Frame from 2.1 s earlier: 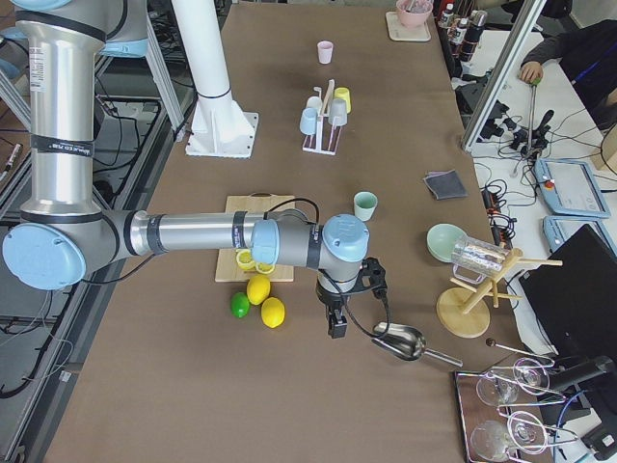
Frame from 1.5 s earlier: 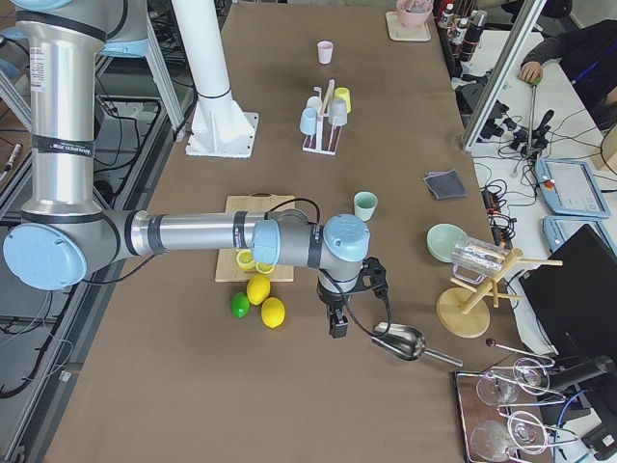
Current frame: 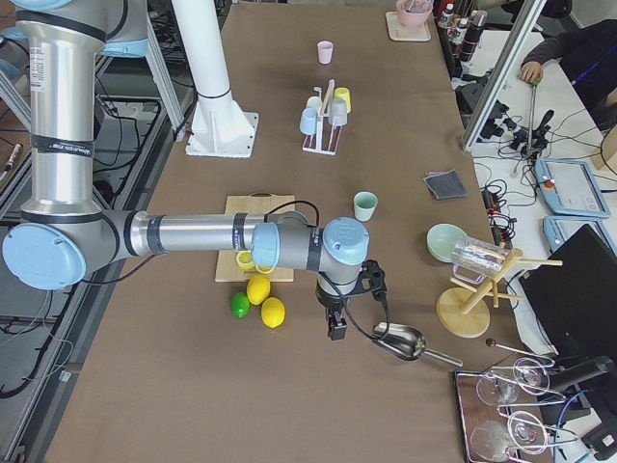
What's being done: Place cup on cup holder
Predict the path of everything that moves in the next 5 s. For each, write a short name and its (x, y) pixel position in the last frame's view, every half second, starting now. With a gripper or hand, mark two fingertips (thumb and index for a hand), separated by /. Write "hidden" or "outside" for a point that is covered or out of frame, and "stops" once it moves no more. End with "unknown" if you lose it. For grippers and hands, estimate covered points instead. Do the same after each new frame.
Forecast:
robot's left gripper: outside outside outside outside outside outside outside outside outside/(340, 1) (347, 4)/(341, 14) (346, 18)/(340, 28)
robot's right gripper: (324, 300)/(333, 333) (325, 298)/(333, 331) (327, 294)/(335, 328) (332, 272)/(341, 303) (349, 224)/(357, 251) (362, 195)/(371, 219) (375, 172)/(385, 193) (386, 174)/(398, 192) (387, 183)/(402, 198) (379, 188)/(395, 203) (374, 190)/(390, 205)

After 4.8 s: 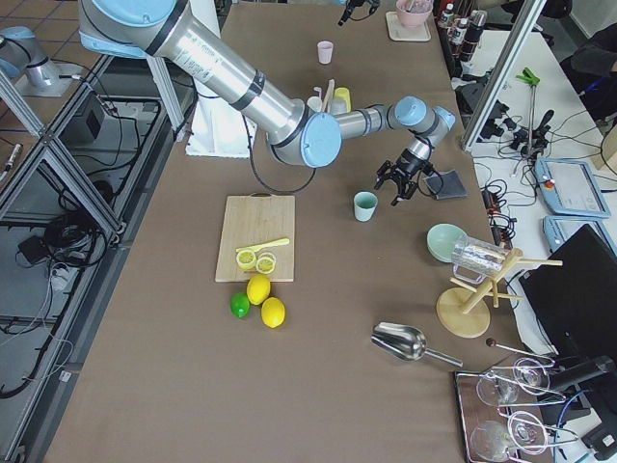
mint green cup: (364, 206) (364, 206) (364, 206) (364, 206) (364, 207) (364, 208) (366, 208) (370, 206) (374, 204) (388, 193) (401, 181)
robot's left gripper: (345, 15)/(339, 25) (347, 23)/(340, 34) (343, 31)/(334, 40) (338, 42)/(328, 50) (336, 45)/(325, 52) (333, 46)/(322, 53) (333, 45)/(321, 52) (331, 45)/(318, 52) (330, 45)/(319, 50) (337, 43)/(327, 48) (336, 46)/(326, 50)
robot's right gripper: (375, 190)/(391, 205) (371, 193)/(387, 208) (365, 198)/(381, 213) (363, 201)/(379, 216) (361, 202)/(378, 218) (358, 202)/(375, 218) (356, 205)/(372, 220) (355, 205)/(370, 220) (365, 202)/(377, 214) (386, 183)/(400, 196) (394, 172)/(408, 184)

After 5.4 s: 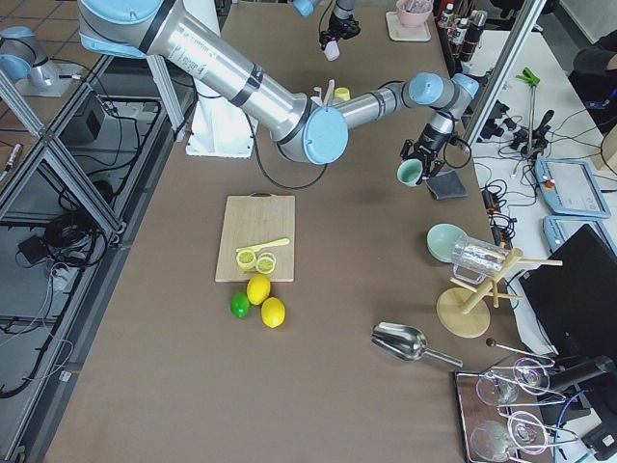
mint green cup: (411, 173) (421, 166) (428, 155) (434, 143) (435, 129) (408, 105) hidden hidden hidden hidden hidden
pink cup: (331, 49) (331, 42) (333, 36) (335, 32) (336, 30) (326, 45) (323, 53) (320, 62) (317, 70) (319, 72) (320, 74)
robot's left gripper: (333, 45)/(322, 50) (333, 41)/(322, 45) (345, 33)/(332, 39) (352, 29)/(339, 36) (342, 30)/(328, 37) (332, 46)/(319, 51) (326, 57)/(313, 61) (324, 65)/(311, 69) (324, 72)/(312, 76) (324, 75)/(312, 79) (327, 74)/(316, 79)
robot's right gripper: (402, 173)/(416, 184) (415, 166)/(430, 176) (428, 159)/(443, 169) (437, 141)/(452, 153) (430, 122)/(445, 133) (399, 102)/(413, 113) (368, 96)/(383, 105) (348, 91)/(364, 99) (345, 94)/(360, 103) (343, 94)/(357, 103) (337, 96)/(352, 105)

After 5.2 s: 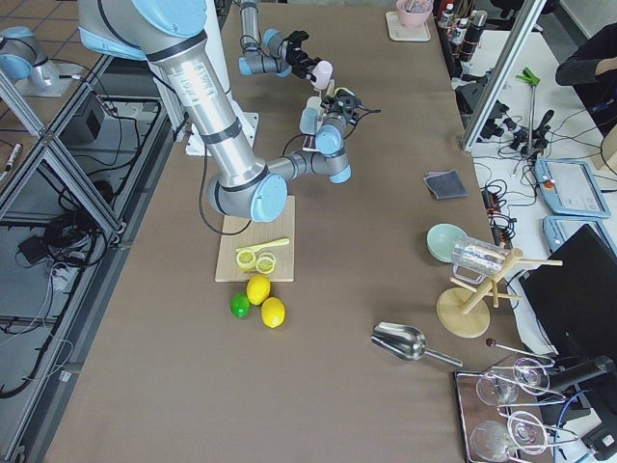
pink cup: (321, 75) (319, 82) (318, 89) (316, 95) stops
robot's left gripper: (327, 76)/(316, 81) (327, 82)/(316, 87) (328, 81)/(314, 88) (329, 78)/(313, 86) (328, 67)/(314, 77) (332, 67)/(322, 77) (343, 50)/(338, 60) (341, 4)/(341, 13) outside stops
robot's right gripper: (336, 97)/(351, 106) (337, 99)/(352, 107) (340, 97)/(360, 110) (365, 96)/(385, 110) (400, 107)/(418, 123) (413, 135)/(426, 153) (412, 154)/(424, 172) (396, 184)/(408, 205) (370, 242)/(377, 270) (351, 271)/(356, 304) (335, 289)/(337, 324)

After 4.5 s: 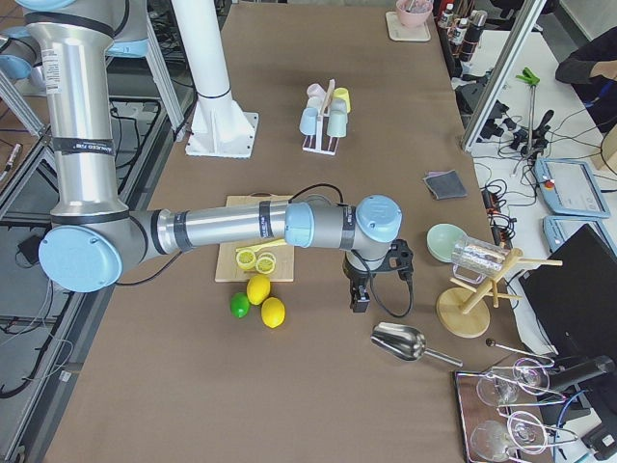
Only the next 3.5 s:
person's hand: (598, 68)/(590, 76) (599, 68)/(592, 76) (601, 68)/(594, 76) (584, 71)/(574, 78) (561, 74)/(549, 81) (540, 78)/(525, 83) stops
robot's right gripper: (350, 273)/(354, 305) (334, 290)/(336, 325) stops

